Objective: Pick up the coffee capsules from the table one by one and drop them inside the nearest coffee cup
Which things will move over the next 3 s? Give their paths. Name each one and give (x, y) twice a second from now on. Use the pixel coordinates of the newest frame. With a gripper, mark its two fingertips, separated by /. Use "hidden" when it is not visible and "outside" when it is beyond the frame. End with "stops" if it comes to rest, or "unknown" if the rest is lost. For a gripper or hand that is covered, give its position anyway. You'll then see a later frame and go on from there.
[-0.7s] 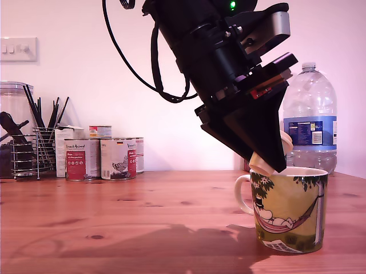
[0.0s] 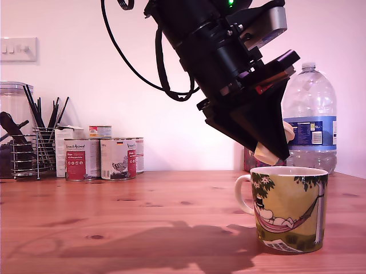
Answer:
cream coffee capsule: (274, 143) (285, 107) (283, 102) hidden hidden hidden hidden
black robot gripper: (265, 156)/(285, 159) (277, 120)/(297, 121) (272, 123)/(293, 124) (270, 144)/(295, 145) (273, 155)/(301, 155) (283, 151)/(311, 148) (282, 73)/(287, 70)

